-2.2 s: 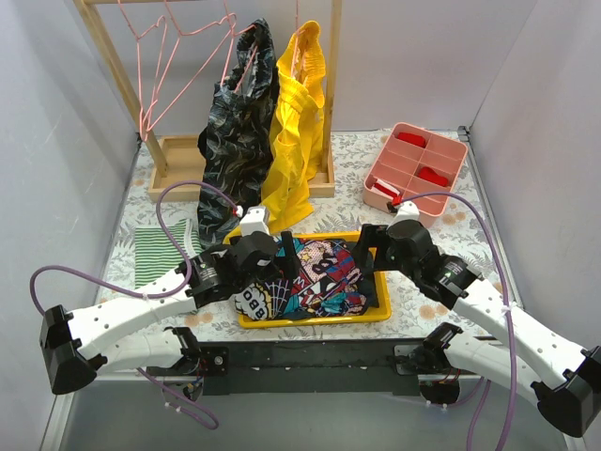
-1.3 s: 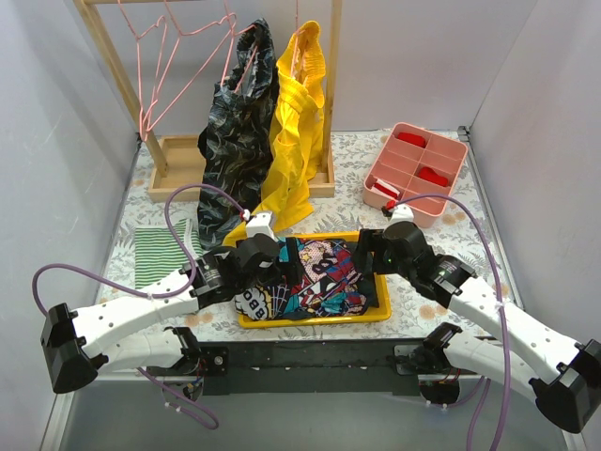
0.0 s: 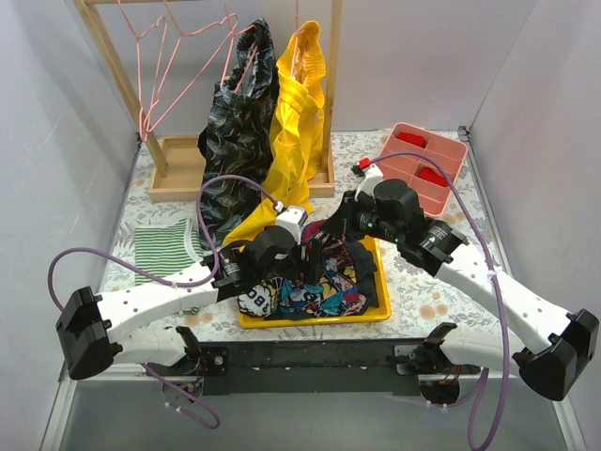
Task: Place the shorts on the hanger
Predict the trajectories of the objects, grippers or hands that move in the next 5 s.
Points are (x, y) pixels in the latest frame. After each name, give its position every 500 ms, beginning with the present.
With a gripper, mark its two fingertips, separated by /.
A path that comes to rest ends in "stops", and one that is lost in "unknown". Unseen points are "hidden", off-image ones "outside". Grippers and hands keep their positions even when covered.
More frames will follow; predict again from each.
colorful comic-print shorts: (308, 273) (308, 273) (304, 235) (240, 197) (165, 161) (176, 174) (196, 192) (216, 209) (231, 224) (244, 238) (255, 249)
yellow plastic tray: (314, 280) (314, 280) (314, 280) (314, 280) (314, 280) (343, 281) (375, 283) (407, 284) (420, 285) stops
dark grey garment: (312, 281) (312, 281) (312, 281) (312, 281) (312, 281) (340, 282) (371, 284) (402, 285) (414, 286) stops
robot's left gripper: (293, 258)/(325, 268) (312, 238)/(314, 238) (274, 168)/(277, 168) (189, 75)/(192, 74) (123, 50)/(126, 48) (120, 74)/(122, 73) (129, 87)/(131, 86) (167, 112)/(169, 111) (207, 136)/(210, 136) (237, 155)/(240, 155) (252, 175)/(254, 176)
robot's right gripper: (322, 225)/(322, 225) (313, 225)/(322, 223) (344, 237)/(369, 234) (280, 276)/(306, 260) (209, 288)/(228, 264) (219, 295)/(236, 270) (260, 298)/(281, 276) (292, 295)/(315, 278) (309, 284)/(336, 271) (303, 263)/(331, 252) (319, 235)/(345, 231)

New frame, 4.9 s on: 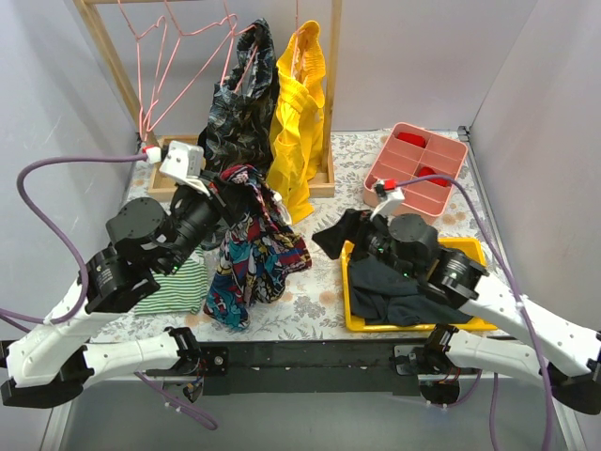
colorful comic-print shorts: (253, 247) (260, 252) (266, 250) (297, 250) (299, 280) stops
robot's left gripper: (255, 178)/(258, 179) (267, 187)/(269, 188) (255, 194)/(257, 195) (263, 238)/(265, 238) (265, 267)/(285, 266) (230, 145)/(263, 145) (166, 65)/(192, 56) (167, 59)/(188, 54) (180, 77)/(197, 74) (162, 62)/(184, 59) (168, 77)/(190, 73)
robot's right gripper: (313, 236)/(338, 232) (297, 262)/(315, 259) (317, 200)/(317, 200) (337, 170)/(337, 170) (348, 228)/(348, 228) (339, 226)/(339, 226) (335, 229)/(335, 229) (332, 231)/(332, 231) (331, 233)/(331, 233) stops

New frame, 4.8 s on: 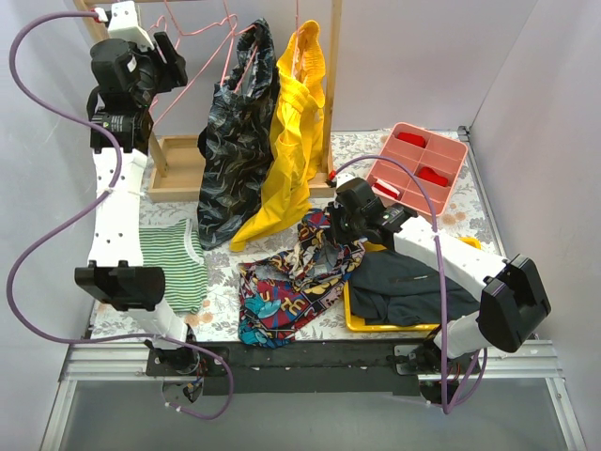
pink wire hanger: (185, 61) (197, 50) (194, 57) (189, 62) (190, 59) (189, 56) (181, 51) (175, 67) (165, 100) (234, 162) (276, 217)
robot's left gripper: (158, 63)/(182, 59) (174, 82)/(193, 79) (179, 81)/(197, 79) (158, 53)/(184, 51) (183, 86)/(194, 85) (183, 78)/(185, 78) (174, 64)/(177, 64) (170, 91)/(173, 91) (151, 138)/(154, 138) (238, 207)/(240, 209) (256, 246)/(258, 247)
robot's right gripper: (330, 235)/(330, 235) (331, 239)/(331, 239) (331, 239)/(331, 239) (331, 240)/(331, 240) (331, 240)/(331, 240) (330, 241)/(330, 241) (330, 241)/(330, 241) (332, 243)/(332, 243) (339, 239)/(339, 239) (365, 238)/(365, 238) (380, 231)/(380, 231)

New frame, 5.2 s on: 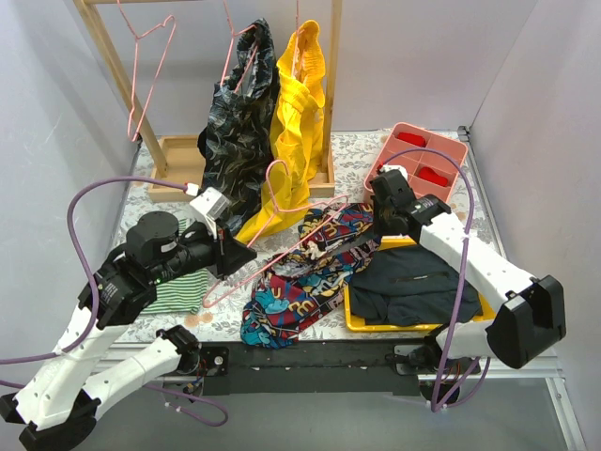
pink wire hanger: (277, 234) (289, 252) (295, 247) (302, 249) (307, 251) (312, 253) (320, 258) (332, 262) (334, 259) (334, 245) (333, 228)
robot's left gripper: (256, 252)/(258, 253) (267, 266)/(269, 267) (277, 260)/(279, 261) (292, 261)/(293, 262) (299, 259)/(301, 260) (305, 257)/(306, 259) (309, 262)/(311, 264) (306, 258)/(317, 263) (265, 268)/(279, 266) (261, 264)/(272, 263) (271, 263)/(273, 263)
robot's right gripper: (380, 228)/(380, 228) (372, 219)/(372, 219) (362, 226)/(362, 226) (331, 224)/(331, 224) (337, 228)/(353, 224) (314, 225)/(333, 214) (321, 224)/(327, 221) (338, 227)/(339, 227) (342, 224)/(342, 224) (346, 215)/(346, 215) (355, 201)/(355, 201)

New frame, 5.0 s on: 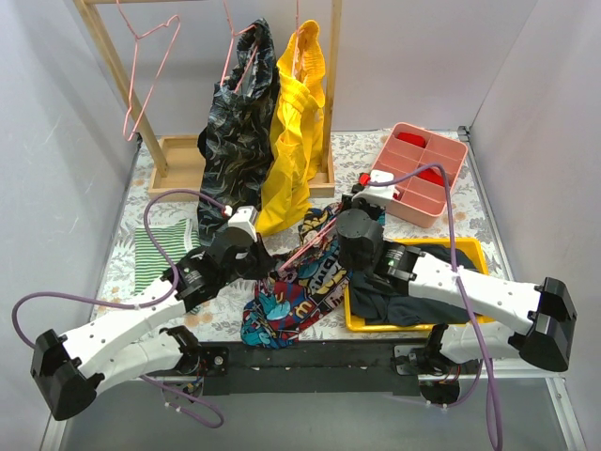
colorful comic-print shorts: (308, 275) (321, 258) (346, 220) (369, 178) (368, 195) (331, 213) (322, 233) (322, 235) (321, 238) (315, 251) (280, 261)
pink wire hanger: (332, 228) (340, 206) (336, 169) (343, 135) (351, 158) (325, 166) (326, 179) (326, 182) (324, 186) (313, 191) (250, 201)
robot's left gripper: (273, 262)/(275, 262) (273, 256)/(275, 256) (287, 236)/(289, 236) (296, 208)/(298, 208) (305, 204)/(307, 204) (306, 201)/(308, 201) (294, 212)/(313, 218) (303, 240)/(322, 248) (306, 238)/(309, 239) (287, 252)/(290, 254) (225, 274)/(228, 275)
robot's right gripper: (357, 188)/(358, 188) (360, 171)/(360, 171) (328, 147)/(329, 147) (331, 118)/(332, 118) (340, 127)/(340, 127) (316, 147)/(316, 147) (318, 152)/(318, 152) (319, 153)/(319, 153) (318, 158)/(325, 156) (309, 169)/(347, 151) (273, 155)/(307, 136)

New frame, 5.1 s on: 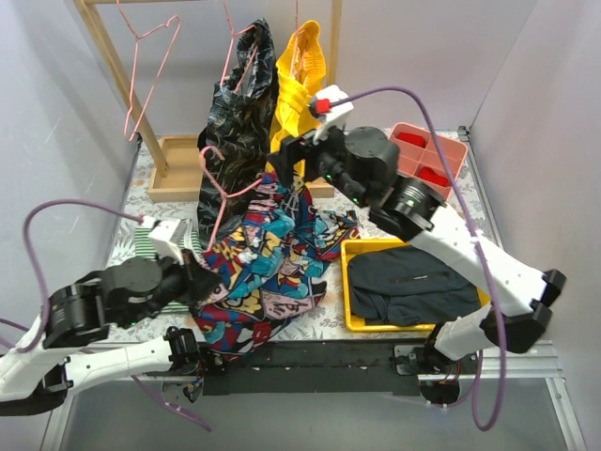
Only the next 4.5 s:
colorful comic-print shorts: (269, 264) (245, 264) (238, 266) (236, 268) (219, 252) (201, 219) (225, 198) (228, 187) (211, 151) (205, 128)
pink wire hanger: (230, 204) (193, 205) (185, 208) (185, 209) (157, 194) (132, 164) (198, 143) (194, 113) (178, 66) (181, 41)
black leaf-print shorts: (237, 139) (234, 136) (234, 136) (244, 132) (251, 129) (252, 128) (254, 130) stops
robot's left gripper: (220, 275)/(223, 275) (186, 274)/(189, 274) (184, 281)/(186, 282) (183, 284)/(185, 285) (154, 267)/(157, 268) (148, 225)/(152, 224) (204, 209)/(209, 210) (188, 171)/(192, 171) (175, 120)/(179, 120) (182, 90)/(185, 90)
robot's right gripper: (268, 154)/(302, 135) (211, 146)/(239, 131) (198, 144)/(224, 133) (231, 142)/(231, 142) (271, 134)/(271, 134) (286, 134)/(286, 134) (288, 131)/(288, 131) (286, 134)/(286, 134) stops

